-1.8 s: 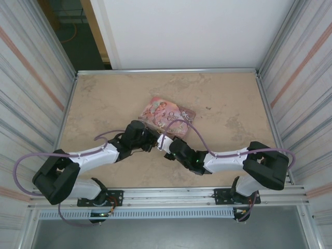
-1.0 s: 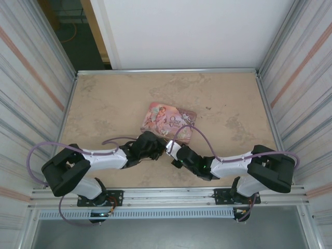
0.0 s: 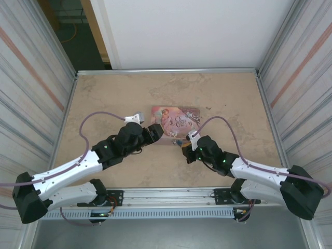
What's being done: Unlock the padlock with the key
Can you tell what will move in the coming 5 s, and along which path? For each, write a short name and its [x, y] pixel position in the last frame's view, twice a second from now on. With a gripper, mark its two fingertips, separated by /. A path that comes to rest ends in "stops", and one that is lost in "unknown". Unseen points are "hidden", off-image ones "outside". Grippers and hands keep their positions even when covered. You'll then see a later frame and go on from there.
small blue padlock: [178, 142] [184, 146] [186, 145] [186, 144] stops
robot's left gripper: [154, 132]/[162, 128] [151, 130]/[161, 128] [146, 128]/[156, 124] [145, 130]/[155, 126] [143, 128]/[153, 124] [147, 129]/[157, 125] [153, 129]/[161, 125] [157, 129]/[164, 126] stops
robot's right gripper: [182, 147]/[182, 147] [187, 151]/[188, 151] [188, 152]/[188, 152] [189, 153]/[193, 153] [189, 148]/[201, 148] [184, 141]/[196, 140] [184, 142]/[193, 141] [183, 141]/[191, 139] [180, 144]/[186, 142] stops

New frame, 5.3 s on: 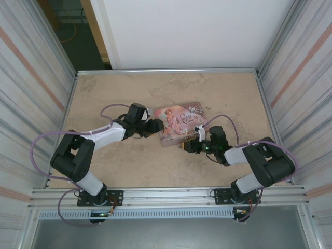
small blue padlock: [183, 144] [182, 144] [182, 144] [182, 144] [184, 144] [187, 143] [188, 142] [189, 142] [191, 142] stops
small silver key: [181, 147] [179, 147] [179, 147] [179, 147] [182, 147] [185, 146] [185, 145] [187, 146] stops
robot's left gripper: [157, 132]/[164, 128] [157, 132]/[164, 128] [157, 132]/[164, 129] [155, 135]/[162, 131] [157, 135]/[163, 132] [154, 138]/[162, 134] [168, 125]/[176, 124] [173, 129]/[180, 128] stops
robot's right gripper: [181, 144]/[185, 142] [183, 143]/[185, 143] [184, 143]/[184, 143] [184, 143]/[184, 143] [186, 142]/[186, 142] [190, 140]/[190, 140] [190, 140]/[190, 140] [191, 140]/[191, 140] [193, 140]/[193, 140] stops

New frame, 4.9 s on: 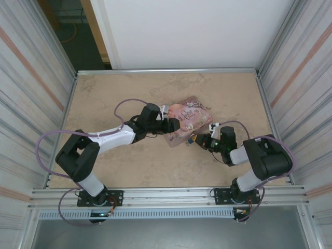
pink storybook box: [184, 121] [184, 121] [184, 121] [184, 121] [183, 119] [179, 117] [176, 118] stops
small blue padlock: [190, 140] [191, 139] [193, 137] [196, 135] [200, 133] [203, 133] [202, 135] [199, 140] [196, 144] [193, 150] [189, 156]
small silver key: [187, 144] [188, 142] [190, 140] [193, 138] [197, 136] [199, 135] [199, 139] [196, 144] [193, 149] [192, 156] [189, 161]
robot's left gripper: [173, 128]/[180, 127] [173, 128]/[180, 126] [173, 128]/[180, 126] [173, 128]/[180, 126] [168, 123]/[174, 121] [163, 119]/[170, 117] [152, 119]/[160, 117] [127, 117]/[139, 117] [118, 115]/[133, 117] [115, 111]/[132, 118] [118, 116]/[134, 124]
robot's right gripper: [193, 138]/[193, 138] [194, 136]/[194, 136] [196, 135]/[196, 135] [199, 133]/[199, 133] [203, 131]/[203, 131] [207, 130]/[207, 130] [205, 133]/[205, 133] [200, 133]/[200, 133] [197, 141]/[197, 141] [194, 148]/[194, 148] [191, 150]/[191, 150]

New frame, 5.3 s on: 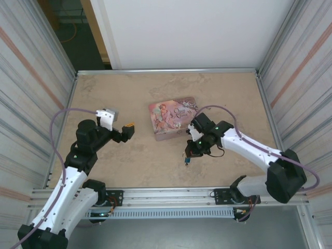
small blue padlock: [187, 159] [183, 164] [181, 165] stops
small silver key: [187, 164] [183, 170] stops
robot's left gripper: [117, 115]/[133, 124] [116, 116]/[133, 124] [116, 116]/[133, 124] [116, 117]/[133, 125] [116, 117]/[133, 125] [116, 117]/[133, 125] [115, 116]/[132, 125] [115, 116]/[132, 124] [113, 116]/[131, 124] [109, 115]/[128, 122] [98, 122]/[118, 122]
robot's right gripper: [187, 156]/[187, 156] [182, 161]/[182, 161] [180, 162]/[180, 162] [179, 163]/[180, 163] [179, 163]/[180, 163] [179, 162]/[184, 161] [180, 155]/[189, 154] [182, 150]/[194, 148] [185, 136]/[202, 134] [210, 120]/[228, 122] [226, 116]/[244, 121]

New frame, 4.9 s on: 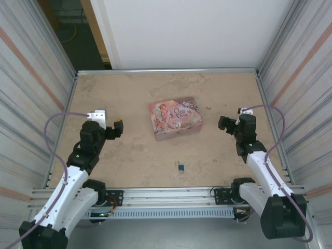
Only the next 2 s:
robot's right gripper: [224, 118]/[242, 122] [224, 116]/[242, 119] [223, 118]/[239, 120] [222, 114]/[239, 116] [222, 114]/[239, 116]

